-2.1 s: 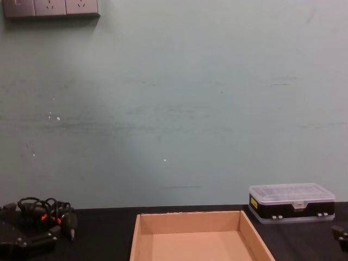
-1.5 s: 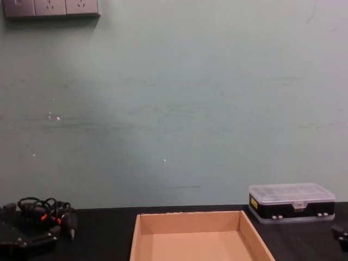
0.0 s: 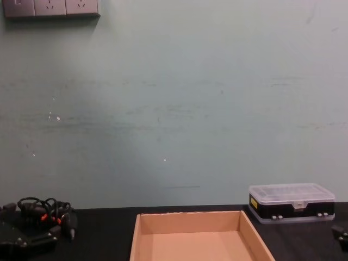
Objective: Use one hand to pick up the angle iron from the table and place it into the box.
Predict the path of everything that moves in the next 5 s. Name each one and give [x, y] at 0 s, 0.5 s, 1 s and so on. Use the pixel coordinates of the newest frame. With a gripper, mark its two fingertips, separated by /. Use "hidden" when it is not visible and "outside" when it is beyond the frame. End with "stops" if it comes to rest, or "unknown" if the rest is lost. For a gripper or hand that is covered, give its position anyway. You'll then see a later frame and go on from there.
robot's right gripper: [337, 232]/outside [339, 206]/outside [339, 204]/outside outside outside outside outside outside outside outside outside

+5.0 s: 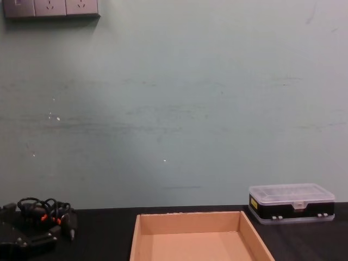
silver angle iron bracket: hidden hidden hidden hidden [255, 187] [246, 216] [238, 236] [233, 244] [228, 252] stops
robot's right gripper: outside outside outside/[317, 248] [268, 193]/[283, 180] [236, 176]/[251, 165] [225, 207]/[239, 197] [221, 229]/[234, 219] [216, 239]/[231, 227] [212, 228]/[238, 208] [223, 216]/[247, 191] outside/[251, 235]

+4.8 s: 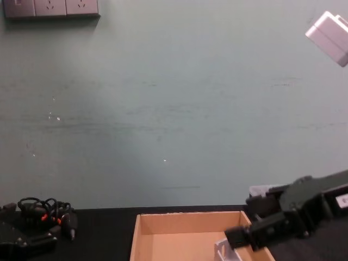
silver angle iron bracket: hidden hidden hidden hidden hidden hidden hidden [231, 260] [198, 236] [184, 244] [182, 254]
robot's right gripper: [232, 242]/[250, 210] outside outside outside outside outside outside outside [203, 225]/[205, 222] [187, 234]/[189, 232] [179, 247]/[182, 244]

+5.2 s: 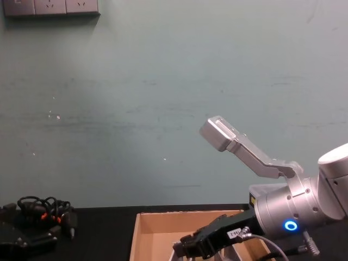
robot's right gripper: [177, 251]/[182, 245] [170, 236]/[187, 219] [173, 223]/[200, 199] [169, 219]/[197, 194] [175, 211]/[203, 184] outside/[187, 219] outside outside outside outside outside

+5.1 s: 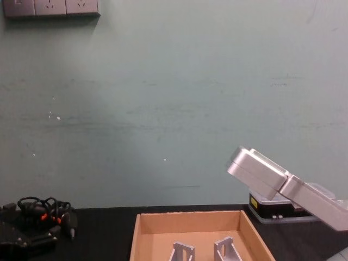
silver angle iron bracket: hidden hidden hidden [212, 232] [206, 211] [195, 220] [192, 226] [196, 238] [196, 245] stops
robot's right gripper: outside outside outside [189, 225]/[197, 209] [188, 201]/[199, 190] [175, 212]/[186, 202] [174, 218]/[184, 208] [176, 228]/[190, 215] [177, 211]/[202, 189] [225, 193]/[255, 167] [280, 210]/[315, 182]

